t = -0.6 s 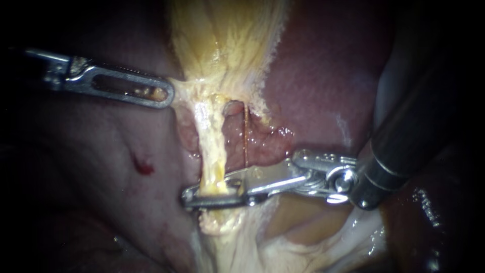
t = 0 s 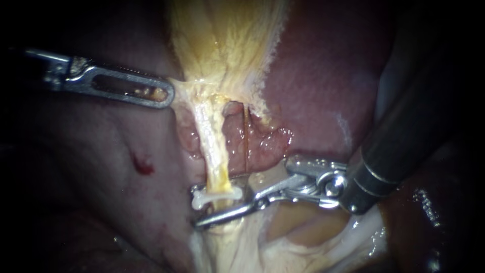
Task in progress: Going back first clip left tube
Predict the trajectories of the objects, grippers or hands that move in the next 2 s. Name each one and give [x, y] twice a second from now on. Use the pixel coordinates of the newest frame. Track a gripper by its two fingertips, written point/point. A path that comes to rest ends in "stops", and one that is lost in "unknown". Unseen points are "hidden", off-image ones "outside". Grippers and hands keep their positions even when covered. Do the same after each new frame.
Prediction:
white plastic clip: [216, 197] [215, 187] [214, 191] [215, 190] [221, 194]
left gripper: [174, 92]/[172, 96] [174, 92]/[172, 96] [174, 93]/[172, 96] [174, 93]/[172, 96] [199, 105]/[197, 109]
right gripper: [192, 189]/[195, 224] [199, 168]/[198, 206] [227, 154]/[229, 196] [283, 121]/[286, 168] [284, 123]/[288, 170]

